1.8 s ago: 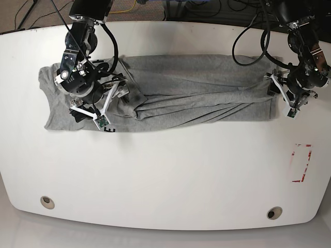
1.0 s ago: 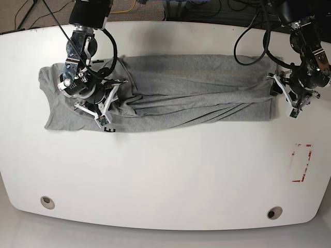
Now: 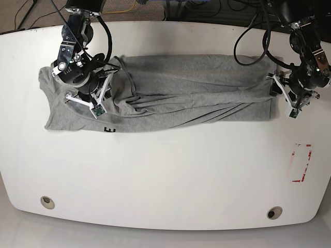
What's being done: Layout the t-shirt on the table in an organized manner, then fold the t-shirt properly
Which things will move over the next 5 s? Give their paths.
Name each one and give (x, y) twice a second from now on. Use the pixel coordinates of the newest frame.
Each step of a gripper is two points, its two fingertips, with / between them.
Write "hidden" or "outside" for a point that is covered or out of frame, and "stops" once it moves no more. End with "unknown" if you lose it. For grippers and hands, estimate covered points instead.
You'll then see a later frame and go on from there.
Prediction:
grey printed t-shirt: (153, 93) (153, 93) (153, 93) (153, 93) (153, 93) (153, 93) (153, 93) (153, 93) (151, 91) (149, 87) (148, 85)
robot's right gripper: (109, 98)/(103, 101) (123, 97)/(101, 108) (122, 98)/(114, 101) (115, 95)/(111, 97) (109, 95)/(103, 98) (113, 97)/(96, 103) (111, 99)/(106, 101) (107, 101)/(106, 102) (99, 95)/(98, 95) (97, 82)/(96, 83) (100, 82)/(79, 90)

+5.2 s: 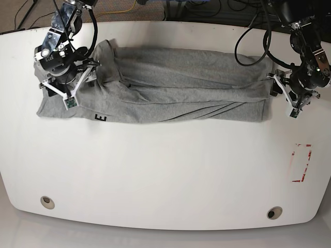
grey printed t-shirt: (148, 85) (148, 85) (150, 88) (156, 90) (162, 88) (163, 89) (161, 91) (156, 94) (149, 95) (145, 96) (143, 95)
robot's left gripper: (285, 102)/(272, 97) (285, 102)/(271, 97) (292, 102)/(278, 98) (287, 91)/(277, 92) (281, 94)/(271, 95) (272, 94)/(268, 94) (283, 106)/(282, 105) (246, 103)/(245, 102) (207, 113)/(206, 111) (188, 113)/(187, 112) (187, 116)/(181, 110)
robot's right gripper: (88, 89)/(68, 95) (75, 92)/(69, 93) (84, 95)/(79, 95) (99, 99)/(94, 100) (104, 98)/(99, 99) stops

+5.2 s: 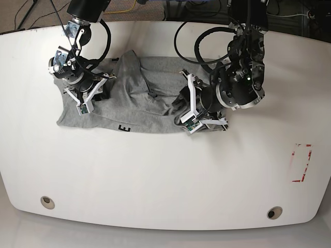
grey printed t-shirt: (143, 95) (142, 95) (142, 95) (142, 95) (142, 95) (142, 95) (142, 95) (142, 95) (142, 95) (147, 95) (153, 96)
robot's left gripper: (182, 119)/(173, 108) (170, 125)/(161, 113) (222, 132)/(211, 124) (217, 116)/(207, 108) (184, 108)/(176, 97) (169, 103)/(163, 91) (211, 130)/(202, 120) (216, 114)/(213, 111) (218, 104)/(217, 103) (224, 104)/(223, 103) (230, 106)/(228, 105)
robot's right gripper: (105, 98)/(100, 99) (105, 98)/(100, 99) (105, 98)/(100, 99) (105, 98)/(100, 99) (105, 98)/(100, 99) (105, 98)/(100, 99) (105, 98)/(100, 99) (105, 99)/(99, 100) (102, 100)/(97, 101) (96, 118)/(70, 124) (74, 120)/(52, 116)

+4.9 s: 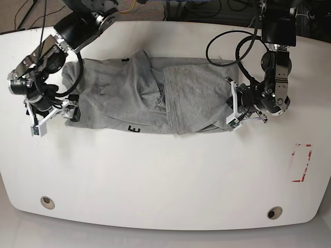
grey printed t-shirt: (152, 95) (157, 98) (158, 98) (158, 98) (159, 98) (161, 99) (168, 101) (181, 104) (193, 105) (196, 105) (197, 104)
robot's left gripper: (230, 106)/(229, 105) (234, 113)/(232, 112) (235, 115)/(233, 113) (235, 115)/(233, 113) (234, 114)/(233, 112) (234, 113)/(232, 111) (234, 113)/(232, 111) (231, 113)/(229, 111) (227, 112)/(226, 110) stops
robot's right gripper: (76, 121)/(52, 118) (75, 115)/(57, 109) (80, 101)/(63, 95) (96, 104)/(79, 99) (98, 104)/(86, 100) (99, 101)/(97, 100) (108, 116)/(105, 116) (147, 124)/(144, 126) (185, 126)/(182, 128) (194, 122)/(191, 125) (208, 119)/(206, 122)

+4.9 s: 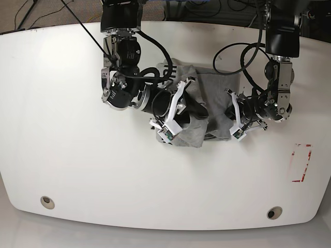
grey printed t-shirt: (198, 104) (197, 103) (193, 102) (198, 102) (208, 102) (210, 102) (210, 102) (210, 102) (210, 102) (209, 101) (203, 103)
robot's left gripper: (227, 112)/(225, 110) (227, 112)/(225, 110) (222, 112)/(220, 110) (235, 115)/(227, 110) (273, 130)/(261, 124) (317, 142)/(306, 139) (305, 146)/(295, 143) (254, 130)/(244, 123) (235, 98)/(226, 90) (231, 93)/(224, 85) (225, 111)/(219, 102)
robot's right gripper: (206, 118)/(204, 121) (213, 119)/(204, 128) (221, 117)/(205, 133) (195, 107)/(179, 123) (187, 97)/(171, 113) (186, 96)/(170, 112) (187, 124)/(169, 140) (182, 140)/(178, 144) (180, 138)/(177, 140) (175, 129)/(171, 131) (161, 112)/(158, 114)

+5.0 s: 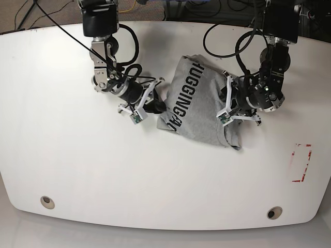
grey printed t-shirt: (203, 103) (198, 105) (199, 105) (200, 105) (200, 105) (203, 104) (202, 102) (201, 98) (200, 95) stops
robot's left gripper: (225, 111)/(219, 102) (202, 125)/(197, 114) (221, 131)/(214, 121) (249, 117)/(243, 107) (246, 125)/(238, 116) (242, 107)/(235, 98) (247, 102)/(240, 94) (255, 111)/(248, 103) (244, 130)/(238, 121) (246, 162)/(238, 153) (237, 122)/(229, 113)
robot's right gripper: (161, 112)/(158, 114) (147, 114)/(143, 117) (157, 144)/(153, 147) (156, 142)/(153, 144) (157, 139)/(153, 141) (174, 136)/(171, 138) (191, 122)/(188, 124) (181, 111)/(178, 113) (181, 99)/(178, 101) (180, 113)/(177, 116) (179, 107)/(175, 109)

